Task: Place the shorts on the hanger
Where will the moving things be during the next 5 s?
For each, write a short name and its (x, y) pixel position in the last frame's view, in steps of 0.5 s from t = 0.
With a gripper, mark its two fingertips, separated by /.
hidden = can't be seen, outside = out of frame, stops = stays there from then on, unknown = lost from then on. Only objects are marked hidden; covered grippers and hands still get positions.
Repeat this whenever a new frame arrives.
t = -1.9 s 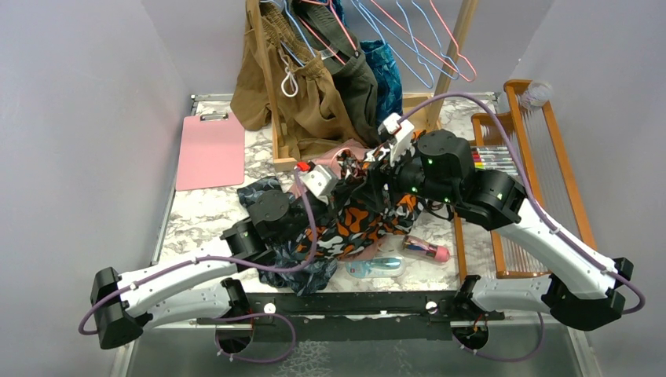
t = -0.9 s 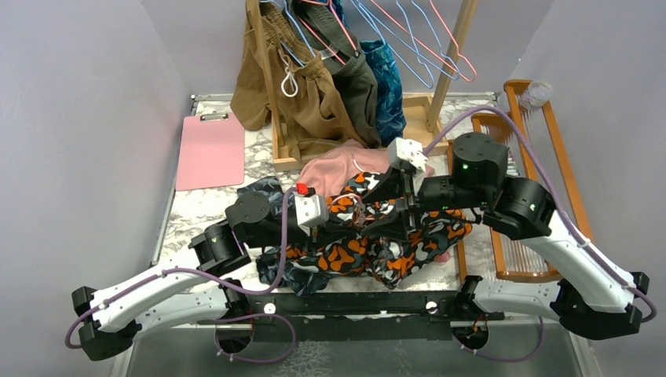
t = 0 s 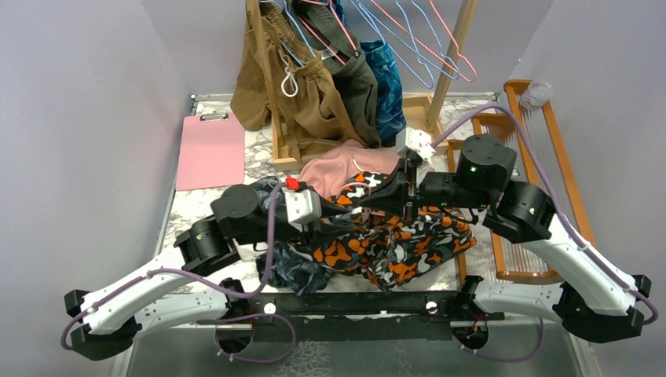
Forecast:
orange camouflage shorts: (383, 231) (386, 229) (388, 227) (389, 227) (392, 229) (385, 221) (374, 205) (367, 216) (369, 222) (374, 224) (376, 225)
pink wire hanger: (370, 208) (384, 199) (386, 197) (383, 197) (381, 199) (391, 191) (410, 175) (394, 183) (390, 189) (391, 192) (396, 196)
robot's left gripper: (351, 214)/(354, 229) (316, 186)/(328, 212) (305, 190)/(315, 205) (326, 186)/(338, 209) (342, 183)/(347, 192) (333, 184)/(333, 184) (306, 160)/(306, 160) (298, 155)/(321, 190) (321, 147)/(341, 185) (337, 168)/(340, 174) (321, 175)/(321, 175)
robot's right gripper: (360, 201)/(360, 201) (381, 181)/(381, 181) (386, 178)/(386, 178) (383, 179)/(383, 179) (379, 183)/(379, 183) (387, 178)/(387, 178) (409, 145)/(409, 145) (393, 158)/(393, 158) (388, 166)/(388, 166) stops

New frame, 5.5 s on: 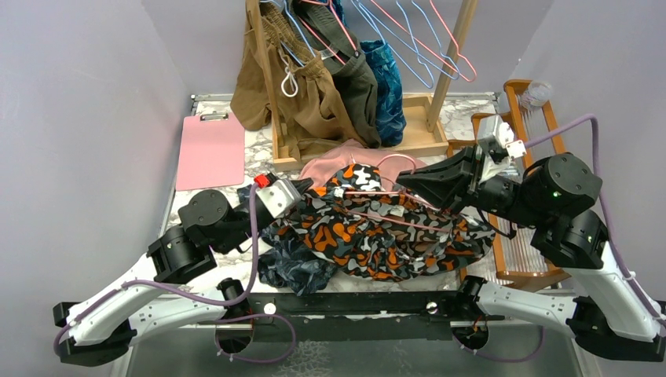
orange camouflage shorts: (379, 225) (374, 228) (368, 230) (364, 231) (359, 223) (351, 207) (353, 189) (360, 192) (358, 216) (357, 227) (362, 234)
pink wire hanger: (402, 200) (394, 203) (387, 205) (377, 203) (360, 190) (340, 170) (344, 150) (356, 154) (359, 181) (360, 199) (370, 206)
robot's left gripper: (314, 181)/(314, 181) (307, 150)/(327, 188) (371, 184)/(376, 220) (377, 200)/(378, 205) (357, 186)/(357, 186) (335, 167)/(335, 168) (334, 147)/(334, 147) (358, 143)/(358, 144) (355, 164)/(355, 164) (363, 198)/(363, 199) (370, 203)/(370, 203)
robot's right gripper: (399, 175)/(399, 175) (394, 175)/(394, 175) (379, 183)/(379, 183) (375, 184)/(375, 184) (377, 191)/(386, 165) (398, 164)/(414, 151) (404, 145)/(404, 145) (419, 116)/(419, 116) (406, 165)/(423, 145) (392, 193)/(396, 161) (364, 203)/(365, 193)

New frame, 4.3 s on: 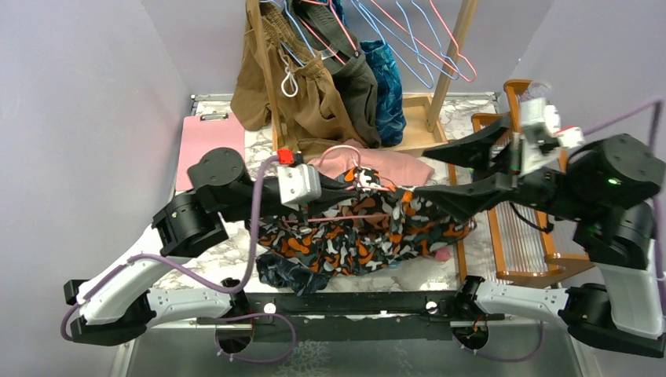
orange camouflage shorts: (355, 224) (360, 231) (363, 235) (366, 235) (366, 234) (364, 228) (355, 220) (360, 221) (359, 221) (358, 220) (360, 215)
pink wire hanger: (356, 196) (366, 203) (375, 209) (383, 211) (381, 209) (372, 195) (350, 190) (354, 188) (353, 187) (353, 187) (352, 173)
robot's left gripper: (357, 191)/(357, 192) (369, 203)/(369, 203) (368, 191)/(370, 209) (340, 177)/(347, 220) (365, 183)/(369, 215) (363, 196)/(363, 196) (337, 188)/(337, 188) stops
robot's right gripper: (412, 186)/(419, 152) (365, 207)/(366, 188) (369, 201)/(369, 200) (379, 202)/(379, 202) (377, 202)/(377, 202) (379, 207)/(382, 183) (418, 184)/(429, 163) (419, 174)/(426, 164) (410, 181)/(413, 176) (421, 171)/(421, 171) (427, 157)/(443, 148)

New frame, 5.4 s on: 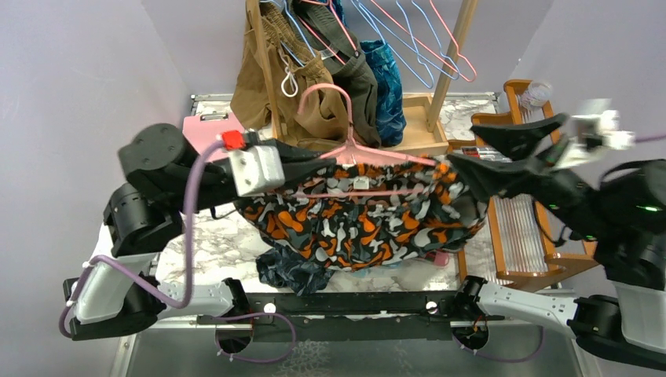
orange camouflage shorts: (362, 211) (370, 236) (367, 248) (364, 244) (358, 244) (359, 246) (364, 249) (366, 250) (369, 248) (376, 244) (379, 240)
pink wire hanger: (352, 161) (370, 180) (382, 195) (368, 191) (358, 189) (363, 192) (379, 199) (382, 201) (389, 200) (404, 202) (414, 201)
robot's left gripper: (334, 155)/(334, 156) (355, 176)/(355, 177) (368, 191)/(368, 191) (351, 189)/(351, 189) (339, 186)/(339, 187) (352, 191)/(352, 191) (362, 196)/(362, 196) (366, 197)/(366, 197) (358, 179)/(361, 212) (328, 175)/(333, 190) (316, 176)/(317, 177)
robot's right gripper: (448, 152)/(469, 125) (440, 173)/(450, 128) (372, 194)/(376, 163) (408, 195)/(412, 179) (417, 196)/(421, 185) (402, 195)/(408, 162) (368, 191)/(369, 177) (365, 197)/(365, 179) (370, 189)/(370, 188) (383, 190)/(383, 190) (397, 184)/(397, 184)

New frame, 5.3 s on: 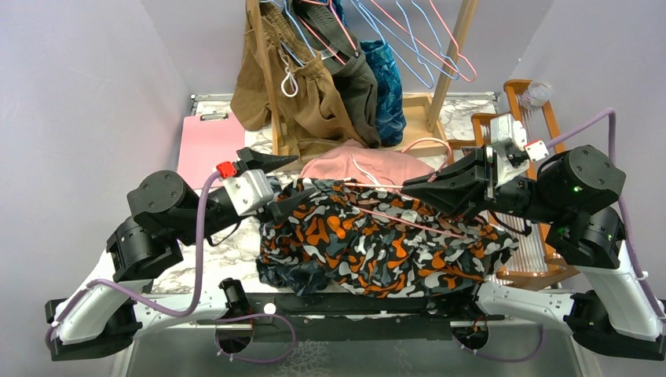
orange camouflage shorts: (381, 238) (384, 237) (386, 236) (387, 236) (386, 236) (386, 236) (385, 233) (378, 220) (381, 219) stops
pink wire hanger: (419, 201) (423, 200) (427, 201) (426, 201) (424, 201) (423, 202) (420, 198) (411, 174) (409, 172) stops
robot's left gripper: (302, 159)/(317, 187) (292, 163)/(306, 187) (292, 184)/(294, 186) (275, 169)/(293, 199) (299, 177)/(308, 193) (296, 184)/(296, 184) (271, 158)/(293, 191) (337, 167)/(346, 211) (378, 188)/(379, 220) (387, 205)/(386, 233) (389, 208)/(389, 222)
robot's right gripper: (401, 184)/(401, 184) (406, 183)/(406, 183) (409, 184)/(409, 184) (409, 184)/(409, 184) (407, 184)/(407, 184) (410, 185)/(410, 184) (408, 180)/(408, 180) (394, 147)/(394, 146) (400, 144)/(400, 144) (399, 146)/(399, 146) (396, 148)/(396, 148)

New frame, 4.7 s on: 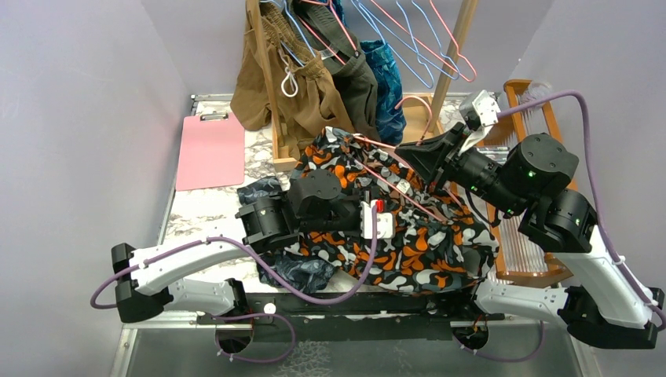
orange camouflage shorts: (386, 219) (387, 219) (382, 212) (386, 218) (385, 219) (392, 198) (385, 205) (379, 209) (415, 218) (426, 239) (422, 245)
pink wire hanger: (407, 169) (405, 169) (407, 167) (401, 169) (405, 170) (456, 161) (444, 150) (431, 135) (417, 160) (411, 198) (403, 212)
robot's left gripper: (389, 202)/(389, 228) (390, 213)/(390, 214) (377, 197)/(377, 197) (393, 195)/(393, 198) (372, 179)/(383, 224) (273, 132)/(300, 199) (264, 126)/(294, 197) (251, 117)/(284, 191) (244, 112)/(278, 186) (365, 146)/(374, 209) (378, 174)/(381, 226)
robot's right gripper: (398, 146)/(398, 146) (395, 149)/(396, 149) (403, 143)/(403, 143) (391, 146)/(391, 146) (396, 149)/(396, 149) (441, 135)/(441, 135) (402, 175)/(402, 175) (422, 107)/(422, 107) (428, 127)/(428, 127) (394, 184)/(394, 184) (385, 204)/(385, 204)

